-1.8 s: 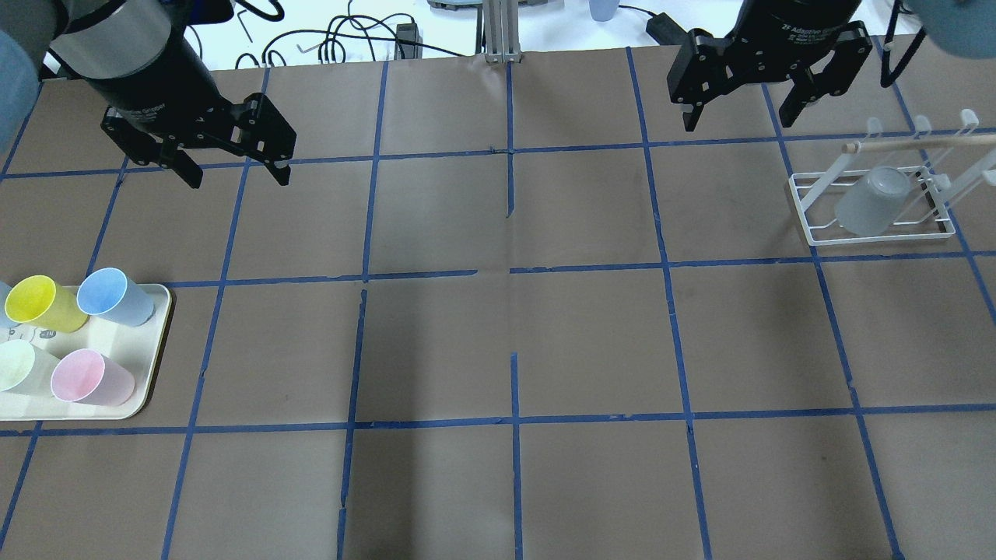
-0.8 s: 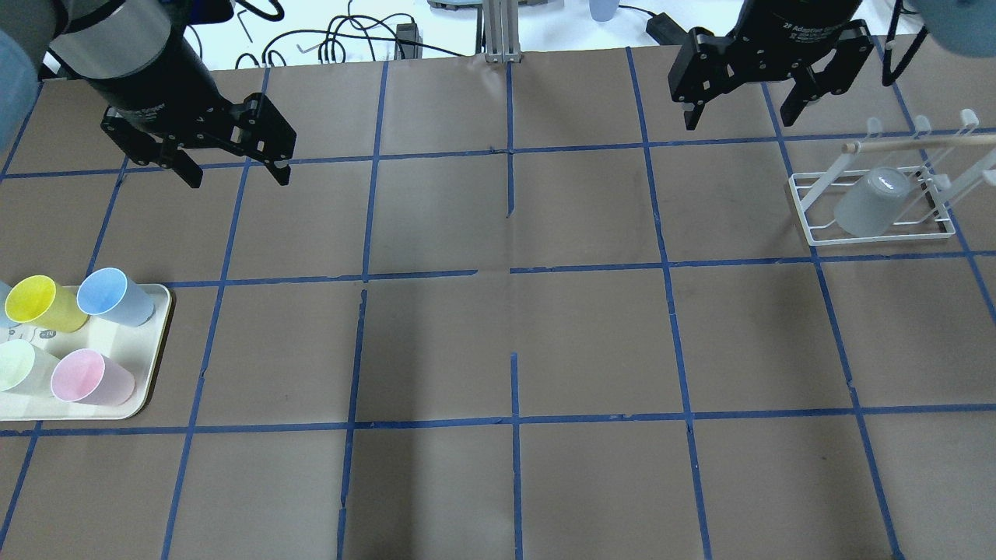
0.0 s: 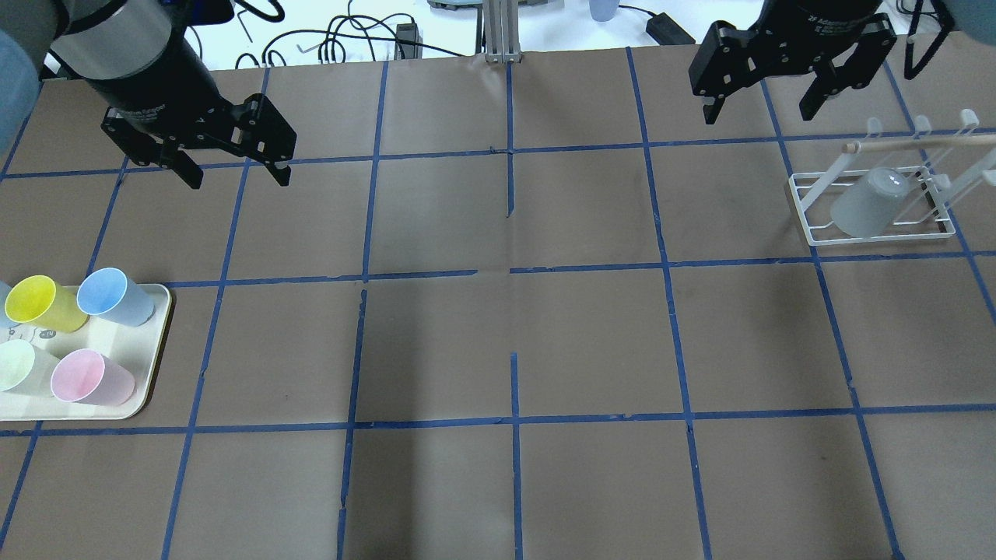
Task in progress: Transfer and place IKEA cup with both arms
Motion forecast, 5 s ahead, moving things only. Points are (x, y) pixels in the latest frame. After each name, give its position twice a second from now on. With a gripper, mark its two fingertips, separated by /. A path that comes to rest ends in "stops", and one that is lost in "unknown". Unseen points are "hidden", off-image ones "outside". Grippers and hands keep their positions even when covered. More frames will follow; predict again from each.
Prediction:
pale grey cup: (871, 201) (871, 201) (871, 201) (871, 201) (871, 201) (871, 201) (871, 201) (871, 201) (877, 197) (896, 186) (915, 175)
robot's right gripper: (716, 115)/(804, 112) (820, 104)/(907, 99) (877, 116)/(955, 113) (875, 152)/(944, 148) (871, 178)/(934, 174) (859, 186)/(920, 184) (852, 192)/(911, 190) (852, 196)/(900, 194) (858, 191)/(900, 189) (881, 178)/(928, 175) (897, 164)/(951, 161)

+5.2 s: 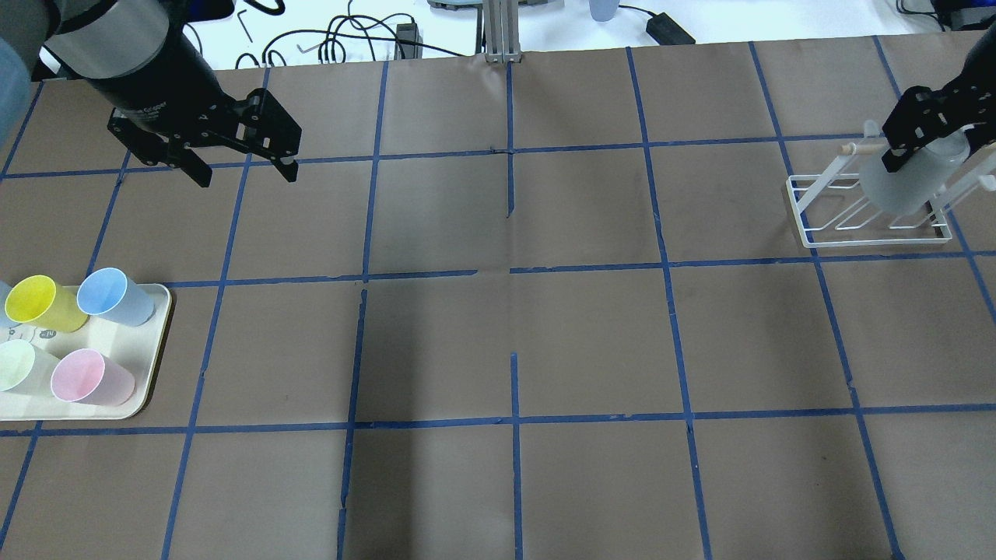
pale grey cup: (912, 173) (811, 173) (719, 184) (653, 191) (587, 147) (550, 121) (536, 123) (523, 138) (520, 146) stops
robot's left gripper: (213, 182)/(291, 176) (228, 197)/(292, 177) (325, 190)/(356, 142) (388, 185)/(393, 131) (434, 174)/(417, 124) (475, 182)/(449, 130) (501, 190)/(473, 134) (524, 193)/(492, 130) (530, 190)/(503, 135) (532, 174)/(520, 149) (528, 167)/(521, 152)
robot's right gripper: (889, 163)/(945, 158) (789, 163)/(847, 156) (696, 175)/(751, 175) (633, 172)/(680, 193) (573, 115)/(606, 162) (543, 81)/(565, 142) (531, 84)/(554, 146) (516, 101)/(541, 161) (515, 111)/(540, 170) stops

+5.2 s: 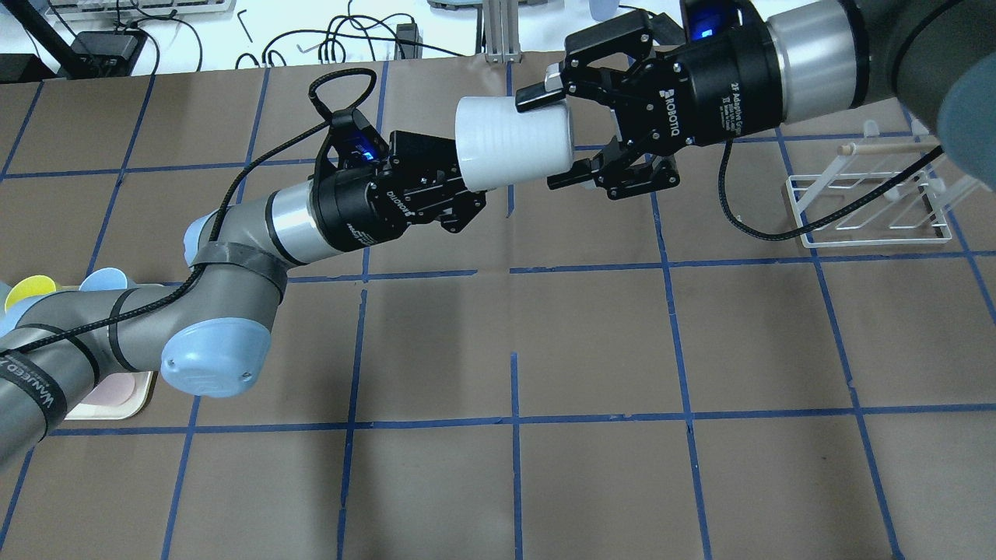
pale grey cup: (514, 142) (510, 138) (497, 144) (446, 184) (349, 233) (213, 273) (77, 313) hidden hidden hidden hidden
robot's left gripper: (524, 160)/(522, 156) (522, 158)/(520, 155) (509, 163)/(508, 160) (446, 198)/(446, 196) (351, 254)/(353, 253) (221, 284)/(224, 284) (49, 313)/(52, 313) outside outside outside outside
robot's right gripper: (516, 109)/(543, 173) (526, 79)/(563, 164) (587, 54)/(634, 129) (665, 94)/(732, 138) (682, 151)/(765, 163) (681, 153)/(765, 155) (678, 127)/(763, 129) stops

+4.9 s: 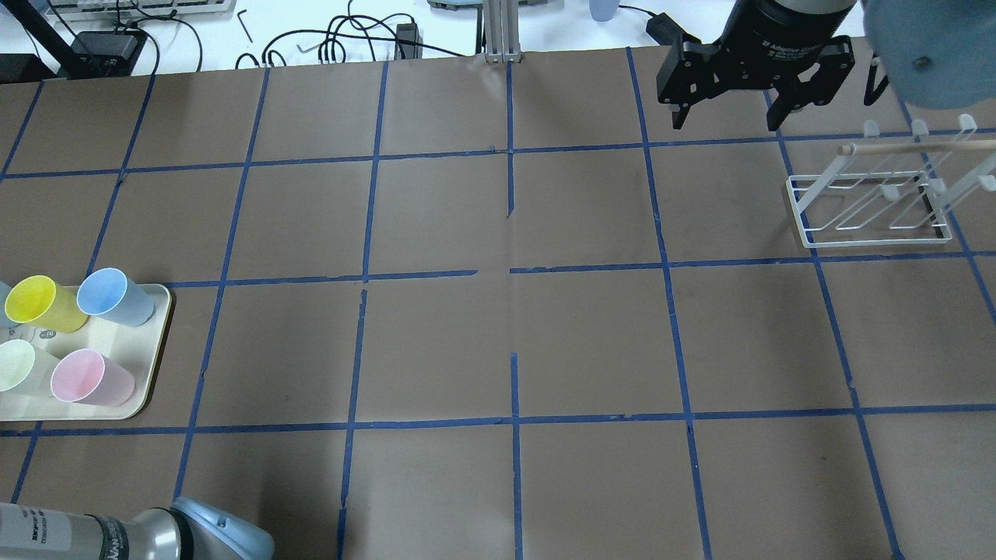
robot's left gripper: outside outside outside outside outside outside outside outside outside outside/(73, 168) (171, 201)/(257, 193)

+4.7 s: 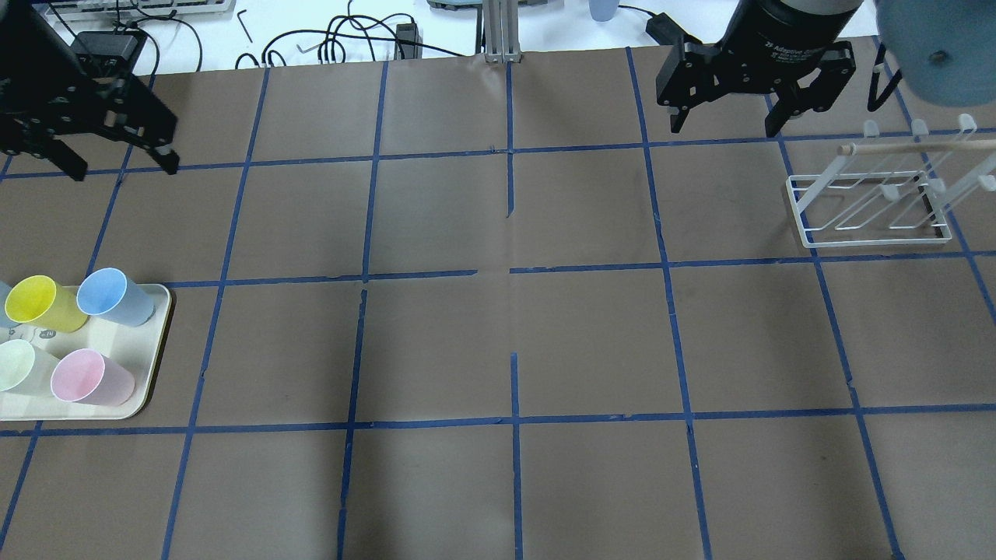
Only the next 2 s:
robot's left gripper: (88, 176)/(174, 170) (197, 211)/(283, 203) (198, 181)/(282, 174) (187, 172)/(271, 165) (188, 170)/(271, 163)

